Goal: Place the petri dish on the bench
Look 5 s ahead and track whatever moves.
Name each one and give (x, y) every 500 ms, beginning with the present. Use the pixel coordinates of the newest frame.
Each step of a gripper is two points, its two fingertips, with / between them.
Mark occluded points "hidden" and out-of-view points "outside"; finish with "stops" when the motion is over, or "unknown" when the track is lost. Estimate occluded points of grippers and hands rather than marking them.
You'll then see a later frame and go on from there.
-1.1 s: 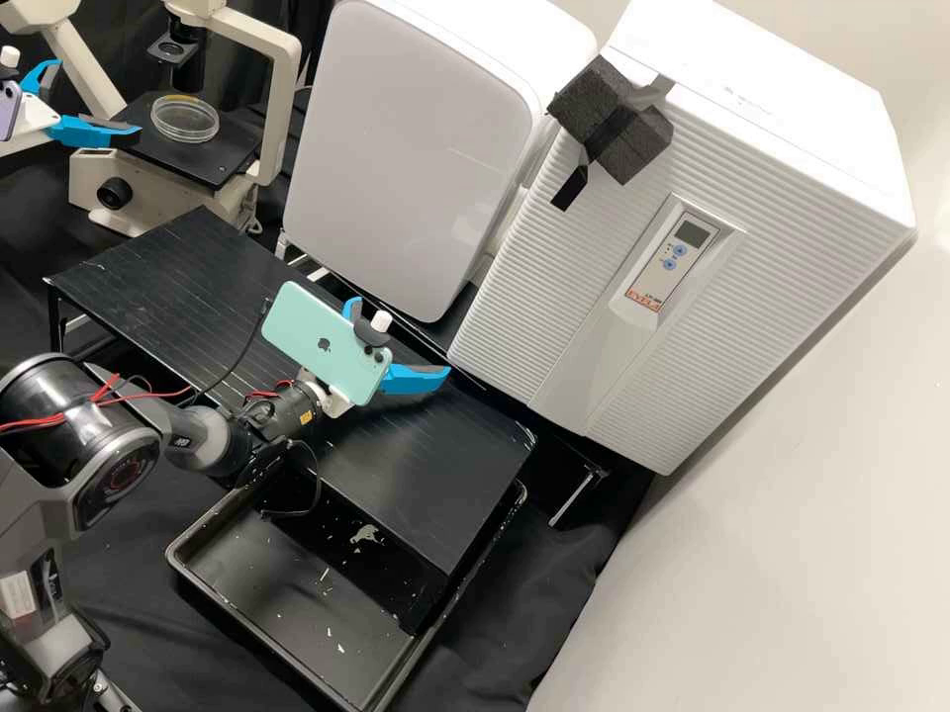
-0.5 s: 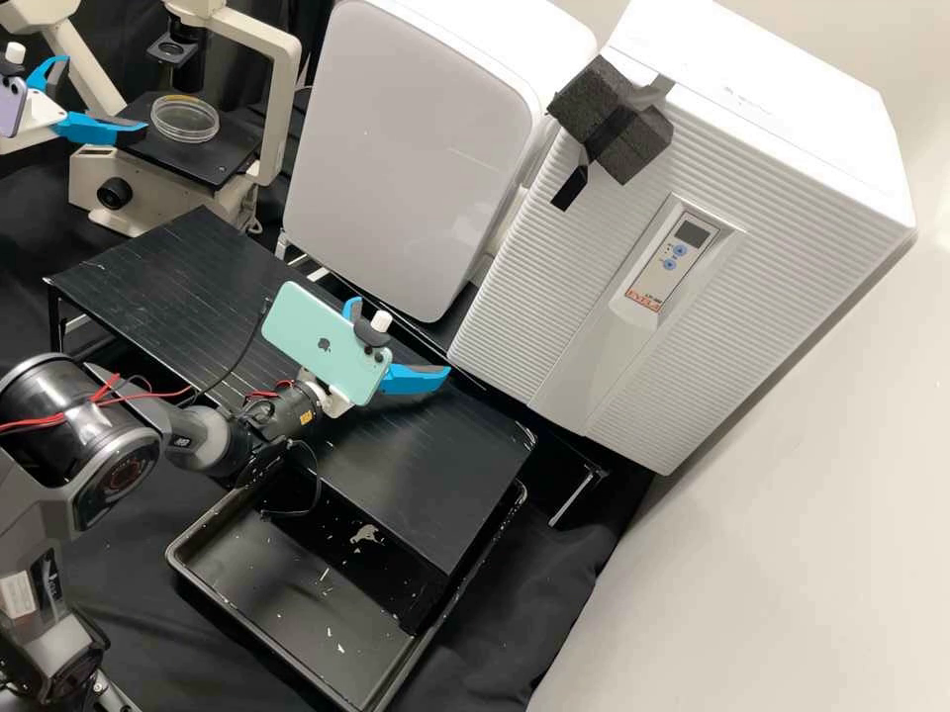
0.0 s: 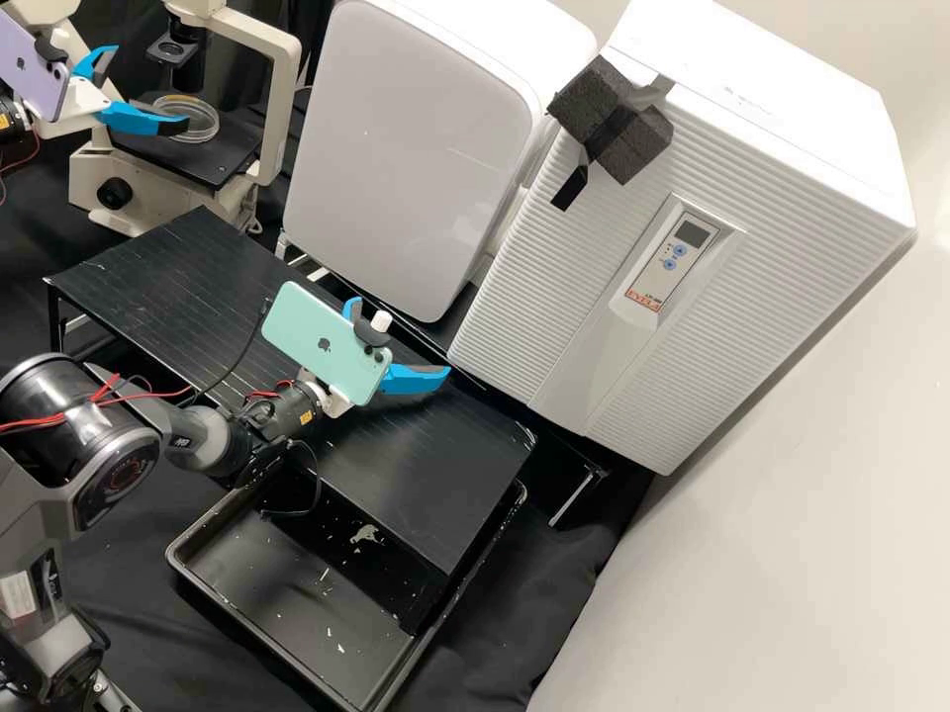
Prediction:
clear petri dish: (186, 119) (186, 119) (186, 119) (186, 119) (186, 119) (185, 117) (184, 114) (184, 113) (181, 133) (205, 196) (227, 245)
left gripper: (190, 120)/(119, 47) (205, 144)/(138, 79) (212, 142)/(145, 73) (217, 142)/(150, 79) (221, 141)/(153, 82) (219, 136)/(159, 84) (214, 129)/(168, 85) (214, 128)/(168, 83) (209, 148)/(166, 102) (221, 217)/(203, 161) (235, 270)/(233, 207)

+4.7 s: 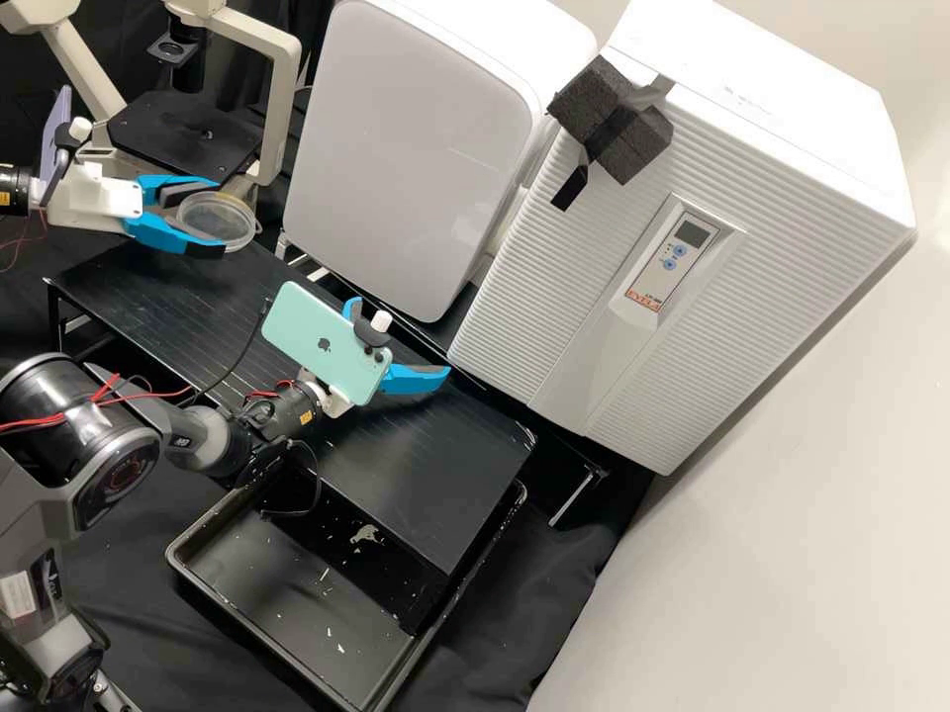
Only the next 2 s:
clear petri dish: (215, 221) (235, 261) (254, 300) (270, 332) (270, 332)
left gripper: (226, 245)/(218, 184) (240, 286)/(243, 223) (255, 327)/(268, 261) (267, 361)/(288, 292) (263, 362)/(291, 288)

